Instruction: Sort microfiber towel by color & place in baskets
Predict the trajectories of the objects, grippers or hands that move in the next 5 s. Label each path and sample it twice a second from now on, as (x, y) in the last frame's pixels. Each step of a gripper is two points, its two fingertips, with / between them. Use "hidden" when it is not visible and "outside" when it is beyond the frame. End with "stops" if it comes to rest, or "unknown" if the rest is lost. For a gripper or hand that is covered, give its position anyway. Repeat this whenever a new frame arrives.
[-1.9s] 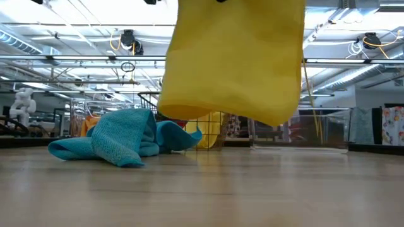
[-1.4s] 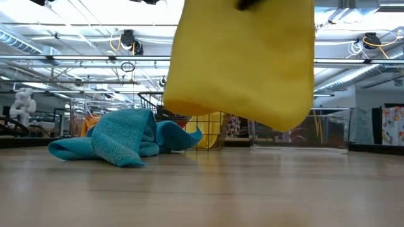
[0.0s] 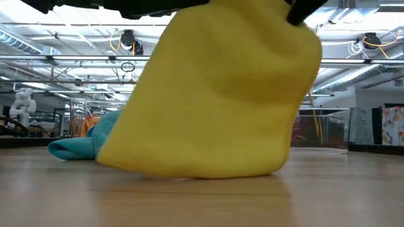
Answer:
yellow microfiber towel: (220, 95) (210, 98) (243, 44) (242, 65) (241, 85) (239, 94) (243, 93) (244, 107) (234, 127) (235, 129) (236, 130)
robot's left gripper: outside outside outside (216, 32)/(216, 32) (223, 32)/(224, 32) (210, 59)/(210, 59) (187, 49)/(186, 48) (173, 96)/(172, 95) (183, 124)/(183, 123) (197, 125)/(197, 121) (200, 127)/(200, 124)
robot's right gripper: (286, 26)/(268, 36) (270, 47)/(265, 50) (280, 13)/(280, 13) (307, 39)/(307, 40) (279, 58)/(279, 58) (291, 76)/(291, 76) (308, 56)/(308, 56) (322, 85)/(322, 85) (297, 109)/(294, 110) (295, 116)/(290, 115) (287, 111)/(278, 107)

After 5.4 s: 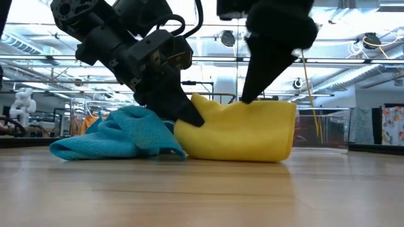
yellow microfiber towel: (236, 131) (229, 135) (222, 138) (243, 127) (245, 89) (216, 58) (203, 52) (196, 85) (195, 78) (201, 100) (200, 104)
robot's left gripper: (201, 125)/(201, 125) (199, 128)/(199, 127) (199, 128)/(200, 127) (197, 112)/(199, 106) (181, 89)/(180, 82) (171, 75)/(168, 66) (153, 71)/(146, 62) (151, 75)/(143, 66) (150, 75)/(143, 66) (150, 73)/(143, 65) (152, 71)/(145, 61)
robot's right gripper: (245, 102)/(247, 94) (221, 139)/(224, 137) (231, 158)/(231, 158) (255, 140)/(255, 140) (251, 47)/(251, 47) (217, 19)/(217, 19) (210, 30)/(210, 30) (200, 61)/(200, 61) (202, 69)/(202, 69) (205, 85)/(205, 85) (200, 83)/(200, 83)

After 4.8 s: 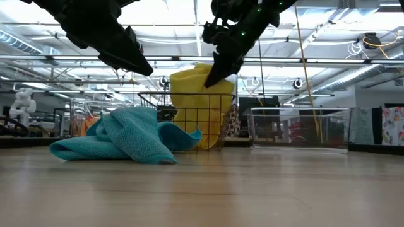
yellow microfiber towel: (201, 100) (199, 109) (198, 122) stops
teal microfiber towel: (126, 137) (126, 137) (126, 137) (126, 137) (126, 137) (126, 137) (126, 138) (125, 139) (130, 138) (150, 125) (164, 93)
robot's left gripper: (151, 72)/(144, 63) (152, 70)/(144, 61) (153, 69)/(145, 61) (152, 70)/(144, 62) (151, 69)/(142, 61) (138, 91)/(136, 89) (122, 107)/(123, 107) (109, 139)/(108, 143) (113, 145)/(112, 145) (133, 115)/(132, 115) (160, 54)/(160, 54)
robot's right gripper: (205, 86)/(205, 86) (197, 83)/(199, 84) (200, 80)/(203, 79) (191, 95)/(192, 95) (196, 82)/(196, 82) (207, 32)/(207, 33) (199, 56)/(199, 57) (190, 58)/(191, 59) (167, 52)/(167, 53) (154, 66)/(162, 72) (156, 72)/(175, 83)

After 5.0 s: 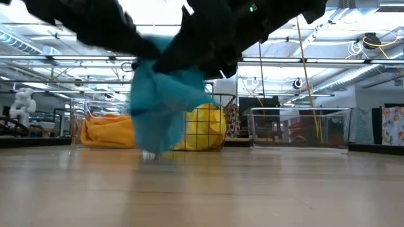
teal microfiber towel: (164, 93) (173, 75) (193, 61) (234, 45) (261, 63) (272, 104) (290, 112) (301, 120) (304, 127) (304, 133) (304, 136)
robot's left gripper: (160, 54)/(160, 54) (166, 24)/(165, 23) (132, 76)/(126, 73) (72, 101)/(49, 97) (43, 98)/(4, 92) (41, 95)/outside (44, 93)/(5, 88) (48, 92)/(10, 86) (44, 92)/(4, 85) (19, 92)/outside (15, 97)/outside
robot's right gripper: (156, 72)/(175, 83) (157, 69)/(165, 72) (176, 78)/(177, 79) (230, 42)/(230, 42) (255, 63)/(255, 63) (266, 104)/(267, 104) (293, 115)/(293, 114) (296, 118)/(300, 115) (299, 105)/(304, 104) (298, 96)/(303, 94) (295, 89)/(302, 87)

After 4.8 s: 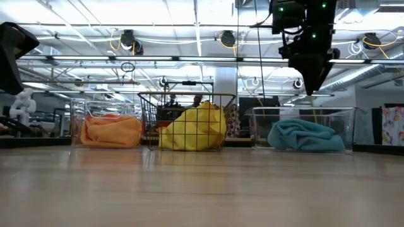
teal microfiber towel: hidden hidden hidden (16, 141) (74, 101) (106, 87) (132, 81) (167, 80) (257, 68) (283, 90) (285, 106)
robot's left gripper: (15, 92)/outside outside outside outside (88, 103)/(85, 104) (139, 67)/(137, 67) (146, 57)/(144, 56) (135, 25)/(125, 11) (117, 36)/(103, 26) (116, 41)/(103, 32) (123, 43)/(114, 35)
robot's right gripper: (310, 96)/(316, 92) (275, 61)/(282, 65) (259, 35)/(261, 44) (219, 65)/(222, 65) (136, 29)/(151, 44) (114, 59)/(143, 69) (130, 77)/(138, 78) (162, 74)/(164, 74) (254, 64)/(254, 63) (283, 91)/(283, 90) (278, 106)/(281, 105)

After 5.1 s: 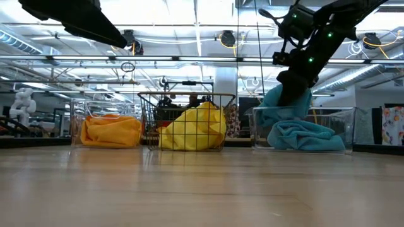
teal microfiber towel: (285, 108) (285, 112) (286, 119) (286, 123) (287, 126) stops
robot's left gripper: (126, 43)/(117, 35) (131, 45)/(124, 38) (132, 46)/(126, 39) (135, 51)/(130, 43) (140, 64)/(135, 60) (150, 49)/(144, 44) (166, 18)/(163, 15) (158, 12)/(157, 12) (129, 38)/(129, 37) (123, 66)/(123, 66) (117, 57)/(116, 57)
robot's right gripper: (278, 107)/(281, 106) (280, 111)/(286, 107) (285, 98)/(293, 95) (282, 96)/(283, 96) (294, 120)/(294, 120) (302, 108)/(302, 108) (299, 104)/(299, 104) (286, 33)/(286, 33) (306, 59)/(306, 59) (310, 69)/(310, 69) (310, 67)/(310, 67)

